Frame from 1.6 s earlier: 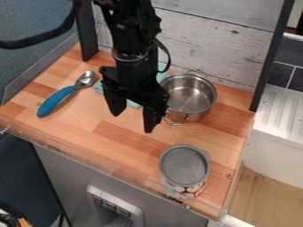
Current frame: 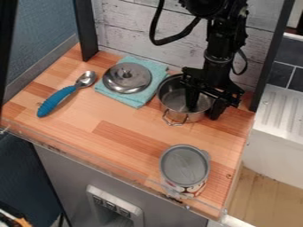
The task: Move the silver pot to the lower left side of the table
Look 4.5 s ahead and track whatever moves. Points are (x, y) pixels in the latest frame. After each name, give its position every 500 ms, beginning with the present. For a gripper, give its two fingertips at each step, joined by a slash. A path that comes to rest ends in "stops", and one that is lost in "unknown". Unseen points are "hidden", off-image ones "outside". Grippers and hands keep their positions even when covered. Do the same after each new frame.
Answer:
silver pot: (186, 98) (181, 97) (180, 97) (180, 97) (179, 97) (176, 98) (154, 102) (104, 111) (82, 117) (75, 116)
black robot gripper: (191, 109)/(213, 118) (196, 101)/(205, 104) (192, 98)/(203, 102) (186, 106)/(208, 115) (187, 109)/(206, 118) (192, 106)/(202, 111) (175, 108)/(180, 111) (125, 118)/(131, 121) (103, 125)/(108, 127) (97, 125)/(105, 128)

